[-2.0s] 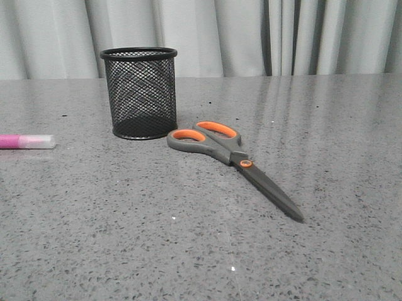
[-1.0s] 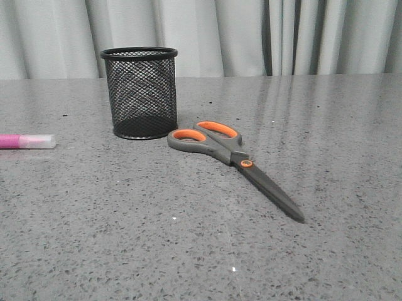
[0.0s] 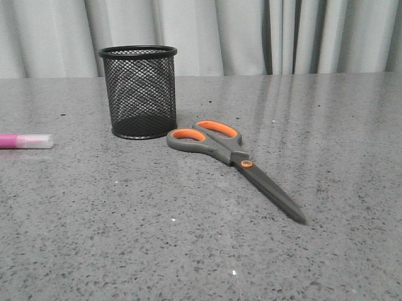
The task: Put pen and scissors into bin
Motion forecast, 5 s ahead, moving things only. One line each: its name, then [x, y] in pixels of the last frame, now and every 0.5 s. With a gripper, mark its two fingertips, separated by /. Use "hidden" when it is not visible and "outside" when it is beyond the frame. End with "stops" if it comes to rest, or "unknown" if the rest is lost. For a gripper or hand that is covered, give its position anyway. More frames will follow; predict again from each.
pink pen with clear cap: [25, 141] [25, 141] [25, 141] [25, 141] [25, 141] [30, 119] hidden hidden [119, 23] [131, 33] [145, 77]
left gripper: outside outside outside outside [20, 140]/[38, 125] [39, 124]/[48, 113] outside outside outside outside outside

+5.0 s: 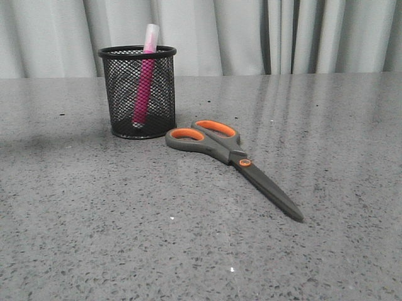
pink pen with clear cap: [145, 77] [145, 77] [147, 77] [148, 77] [148, 77] [148, 77] [148, 77] [148, 77] [149, 78] [150, 78] [156, 78]
gray and orange scissors: [231, 159] [231, 159] [231, 159] [231, 159] [233, 156] [240, 143] [279, 67] [270, 4] hidden [133, 51] [137, 54]
right gripper: outside outside [250, 63]/[283, 59] [225, 119]/[271, 108] [216, 148]/[256, 137] [218, 157]/[243, 150] outside outside outside [121, 44]/[136, 41] [123, 44]/[141, 42]

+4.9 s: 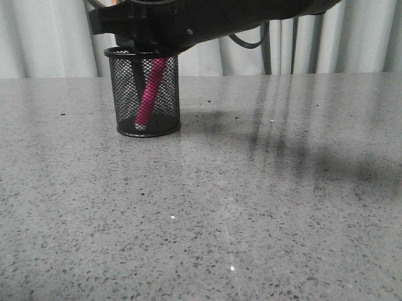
pink pen with clear cap: [155, 78] [163, 77] stops
gray and orange scissors: [136, 54] [144, 53] stops
right gripper: [124, 45]/[139, 43] [116, 36]/[155, 39] outside outside outside outside outside outside outside outside outside

